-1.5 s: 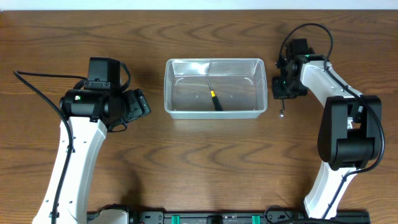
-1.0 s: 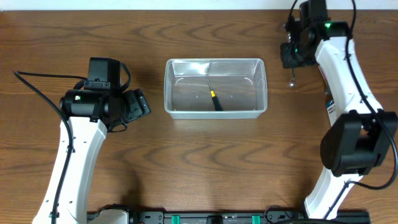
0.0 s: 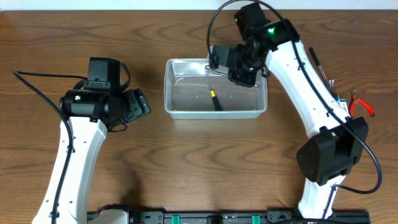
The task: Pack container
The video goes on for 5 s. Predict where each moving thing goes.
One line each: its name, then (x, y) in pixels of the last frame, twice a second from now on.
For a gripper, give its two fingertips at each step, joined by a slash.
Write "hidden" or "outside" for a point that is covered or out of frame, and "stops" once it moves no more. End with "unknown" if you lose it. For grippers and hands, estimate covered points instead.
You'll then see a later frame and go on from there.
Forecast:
small silver wrench: (233, 77) (229, 80) (225, 84) (221, 88) stops
robot's right gripper: (229, 77)/(229, 77) (223, 83)/(223, 83) (219, 92)/(221, 80) (217, 92)/(222, 73) (260, 64)/(282, 39) (314, 66)/(349, 59) (331, 71)/(365, 68) (317, 77)/(345, 74) (313, 82)/(338, 80) (319, 87)/(341, 87) (318, 94)/(335, 94)

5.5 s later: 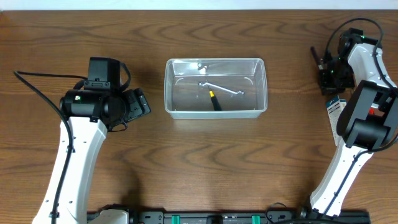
small hammer with black handle: (322, 70) (324, 63) (312, 10) (231, 34) (201, 69) (204, 84) (203, 91) (200, 95) stops
robot's right gripper: (325, 93)/(327, 93) (327, 85)/(329, 85) (308, 36)/(311, 35) (236, 45)/(238, 43) (227, 85)/(227, 82) (232, 96)/(232, 94) (230, 100)/(235, 91) (238, 95)/(247, 84) (324, 68)/(353, 59) (339, 87)/(366, 85) (329, 111)/(355, 110)

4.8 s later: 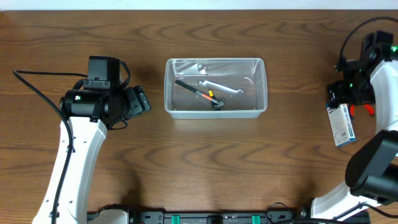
white and blue box: (341, 121) (341, 121) (339, 120) (332, 85) (289, 33) (249, 52) (223, 78) (220, 87) (216, 96) (224, 91) (225, 88)
robot's right gripper: (330, 105)/(357, 102) (328, 120)/(349, 121) (331, 123)/(340, 124) (333, 100)/(337, 101) (281, 31)/(285, 28) (225, 56)/(227, 51) (224, 86)/(225, 83) (222, 94)/(224, 91) (212, 108)/(218, 87) (215, 92)/(228, 70) (260, 62)/(291, 47)

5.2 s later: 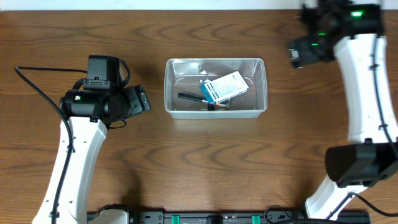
red-handled pliers: hidden (361, 105) (361, 105) (361, 105) (361, 105) (361, 105) (360, 105) (361, 97) (363, 84) (354, 49) (269, 30)
robot's right gripper: (300, 60)/(336, 53) (340, 77)/(375, 81) (329, 97)/(359, 103) (342, 102)/(371, 111) (340, 105)/(366, 114) (340, 102)/(365, 111) (338, 104)/(362, 112) (347, 107)/(353, 109) (350, 107)/(351, 108) (339, 45)/(341, 45) (242, 45)/(243, 43)

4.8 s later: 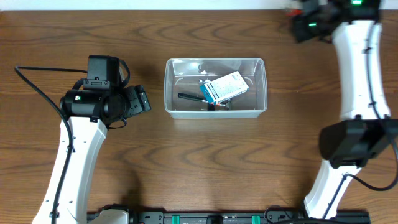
red-handled pliers: (302, 19) (220, 46) (210, 72) (215, 91) stops
robot's right gripper: (282, 31)/(284, 31) (210, 59)/(211, 58) (213, 84)/(214, 83) (213, 100)/(218, 93) (206, 57)/(231, 37) (241, 25)/(273, 9) (241, 25)/(273, 9) (251, 18)/outside (382, 91)/outside (333, 128)/(389, 123) (298, 119)/(335, 119)

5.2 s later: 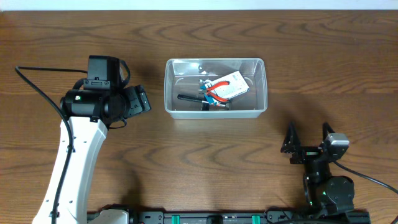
robot's left gripper: (118, 109)/(145, 100) (118, 109)/(145, 100) (118, 109)/(145, 100) (118, 109)/(145, 100) (115, 108)/(142, 98) (59, 149)/(95, 140) (64, 168)/(99, 157) (97, 141)/(124, 132) (102, 138)/(128, 130) stops
robot's right gripper: (291, 121)/(323, 122) (282, 125)/(314, 125) (279, 127)/(312, 123) stops

